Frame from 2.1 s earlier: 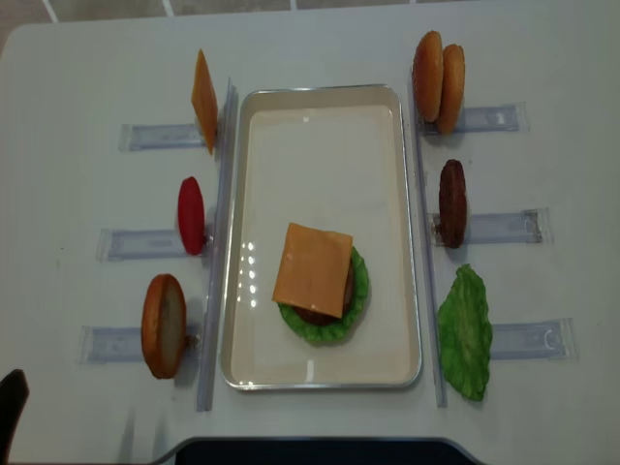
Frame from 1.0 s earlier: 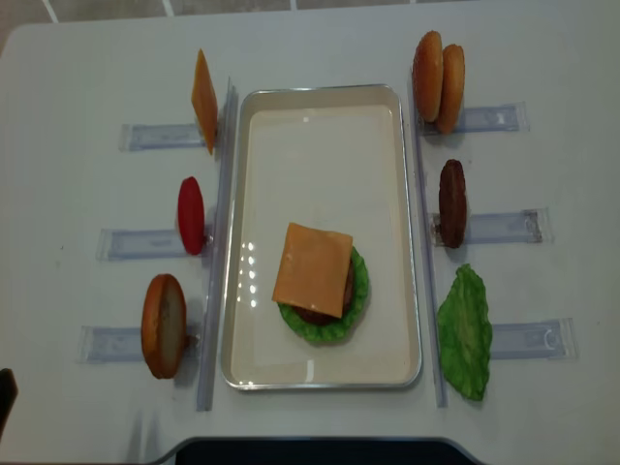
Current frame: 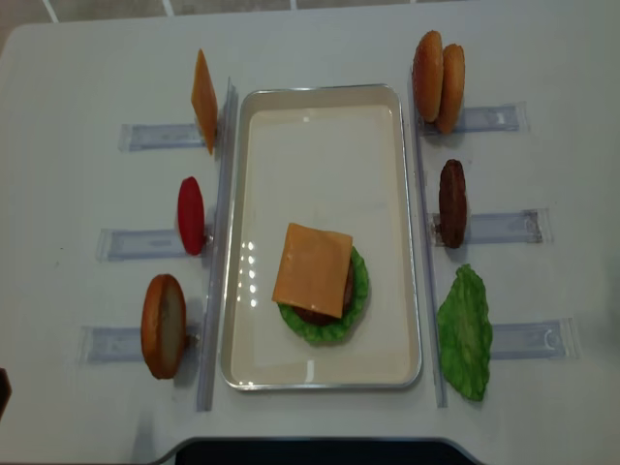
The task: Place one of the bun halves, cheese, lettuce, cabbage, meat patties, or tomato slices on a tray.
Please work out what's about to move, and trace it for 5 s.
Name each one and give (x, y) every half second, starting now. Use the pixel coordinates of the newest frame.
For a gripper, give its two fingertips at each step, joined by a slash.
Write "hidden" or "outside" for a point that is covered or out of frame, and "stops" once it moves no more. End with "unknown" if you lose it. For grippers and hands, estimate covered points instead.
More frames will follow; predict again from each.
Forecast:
right gripper: outside (613, 61)/(618, 62) (603, 10)/(618, 11) (572, 14)/(603, 13) (530, 19)/(562, 20) (457, 27)/(490, 28) (426, 29)/(459, 32) (418, 33)/(451, 35) (413, 37)/(453, 40) (410, 49)/(450, 52) (411, 58)/(446, 61)

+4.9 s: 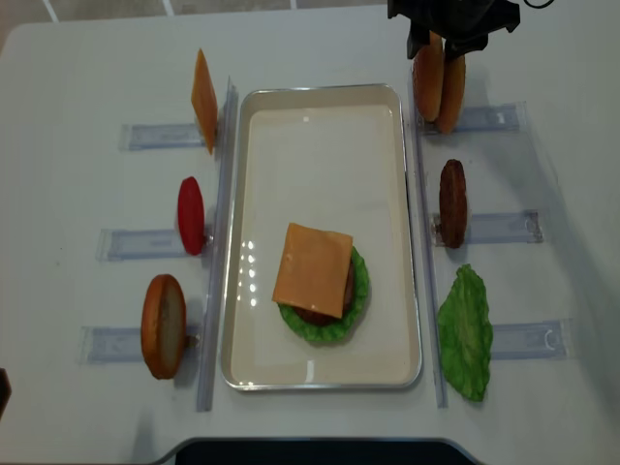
sesame top bun half: (428, 77) (428, 77) (428, 78) (430, 75) (431, 84) (427, 72) (399, 97) (361, 144) (331, 202) (315, 238) (308, 250)
right gripper: (409, 58)/(447, 61) (420, 60)/(444, 60) (420, 62)/(444, 62) (423, 58)/(447, 57) (423, 64)/(448, 64) (421, 46)/(447, 48) (395, 74)/(421, 78) (361, 126)/(387, 130) (331, 188)/(356, 192) (315, 222)/(339, 225) (307, 233)/(331, 236)

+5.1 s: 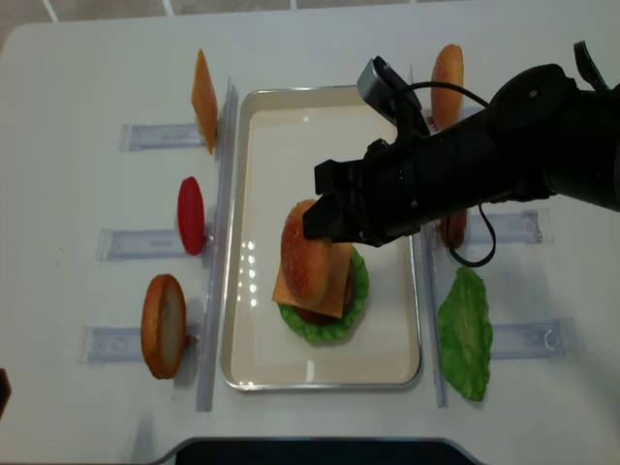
sesame top bun half: (306, 253) (301, 252) (298, 250) (297, 253) (296, 262) (296, 262) (295, 263) (296, 262) (297, 262) (304, 263) (310, 263)
right gripper: (305, 235)/(329, 238) (301, 235)/(325, 239) (298, 234)/(323, 238) (297, 235)/(322, 240) (296, 243)/(321, 248) (296, 244)/(320, 249) (295, 244)/(320, 249) (296, 241)/(322, 248) (297, 237)/(324, 246) (297, 234)/(334, 246) (307, 234)/(344, 244)

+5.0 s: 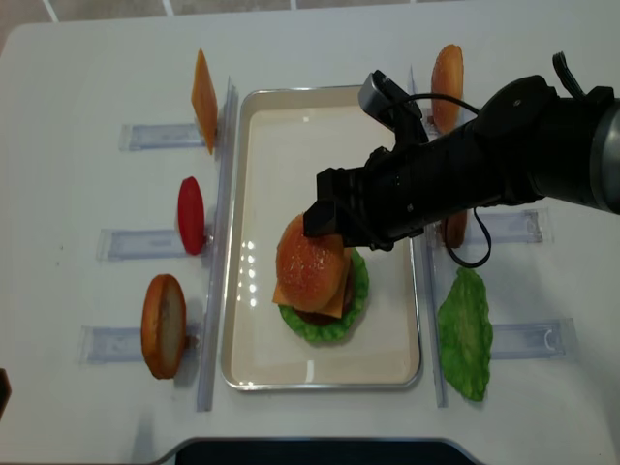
right gripper: (305, 234)/(343, 245) (325, 230)/(358, 237) (330, 214)/(364, 219) (344, 189)/(380, 191) (410, 152)/(447, 156) (478, 147)/(514, 152) (540, 153)/(576, 158) (584, 166)/(618, 170) (595, 197)/(618, 201) (609, 249)/(618, 252) (618, 289)/(618, 292)

